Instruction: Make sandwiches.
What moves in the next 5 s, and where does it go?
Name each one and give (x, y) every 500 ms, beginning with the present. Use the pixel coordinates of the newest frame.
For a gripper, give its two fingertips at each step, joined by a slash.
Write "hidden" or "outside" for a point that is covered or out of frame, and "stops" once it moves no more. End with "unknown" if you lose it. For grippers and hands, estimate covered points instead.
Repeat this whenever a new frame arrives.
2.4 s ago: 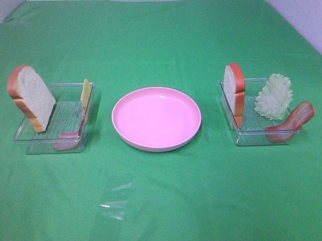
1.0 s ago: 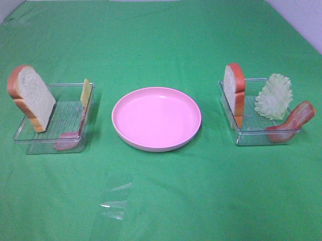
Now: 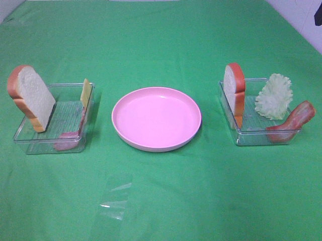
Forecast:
white bread slice: (234, 94) (234, 94) (234, 94) (234, 94) (234, 94) (234, 95) (232, 83) (229, 52) (210, 34) (158, 68) (139, 97)
right gripper: outside outside (222, 67)/(269, 60) (215, 81)/(260, 76) (214, 93)/(251, 88) (223, 94)/(246, 89) (228, 80)/(243, 74) (226, 45)/(242, 39) (208, 25)/(225, 19) (157, 61)/(175, 54) (137, 92)/(153, 85)

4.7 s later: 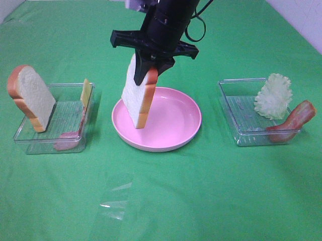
white bread slice: (139, 91) (139, 102) (148, 109) (158, 115) (162, 117) stops
pale green lettuce leaf: (274, 97) (274, 97) (274, 97) (274, 97) (274, 97) (274, 97) (274, 97) (274, 97) (274, 97) (273, 98) (269, 84)
right gripper: (138, 85)/(154, 78) (137, 98)/(152, 91) (145, 84)/(170, 76) (154, 69)/(189, 59) (173, 38)/(213, 24) (236, 33)/(278, 24) (262, 48)/(303, 44) (264, 69)/(304, 70) (264, 89)/(299, 92) (270, 92)/(290, 92) (274, 78)/(281, 75)

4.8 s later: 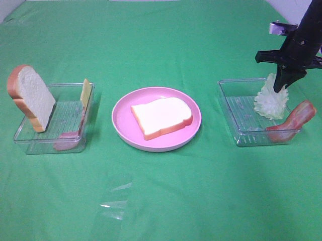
pale green lettuce leaf: (272, 98) (266, 63) (250, 34) (172, 48) (132, 84) (148, 109) (155, 110) (159, 112) stops
right gripper: (276, 92)/(283, 89) (271, 57)/(278, 54) (255, 28)/(262, 24) (175, 42)/(181, 38) (132, 78)/(138, 75) (151, 104)/(155, 101) (156, 105)/(167, 99) (153, 101)/(183, 83) (183, 71)/(220, 53) (264, 38)/(309, 33) (280, 63)/(321, 62)

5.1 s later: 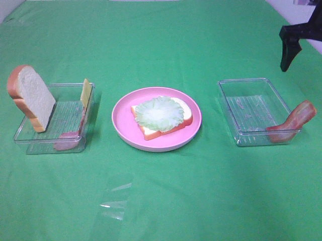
bacon strip: (292, 124) (292, 124) (289, 107) (283, 82) (278, 56) (215, 51) (153, 61) (139, 68) (141, 81) (146, 102) (149, 106)
right gripper: (284, 71)/(321, 70) (280, 107)/(321, 107) (280, 102)/(314, 101) (281, 76)/(303, 74) (282, 49)/(291, 46) (217, 44)/(222, 41) (152, 56)/(157, 53) (137, 64)/(142, 61) (143, 76)/(147, 73) (154, 97)/(159, 94) (158, 101)/(163, 98)

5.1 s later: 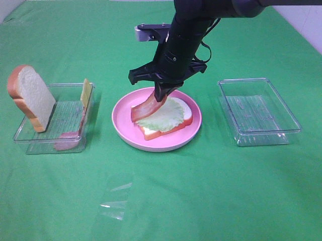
bacon strip: (149, 106) (157, 112) stops
right gripper: (158, 101)/(163, 98) (163, 103)/(196, 87) (177, 88)/(215, 68) outside outside outside outside outside outside outside outside

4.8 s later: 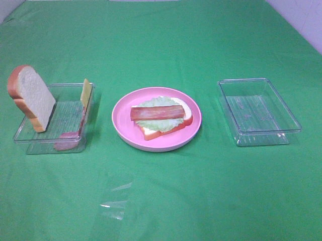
left gripper: outside outside outside outside outside outside (0, 61)/(56, 58) (55, 80)/(112, 79) (54, 92)/(110, 93) (53, 106)/(109, 107) (56, 121)/(109, 124)

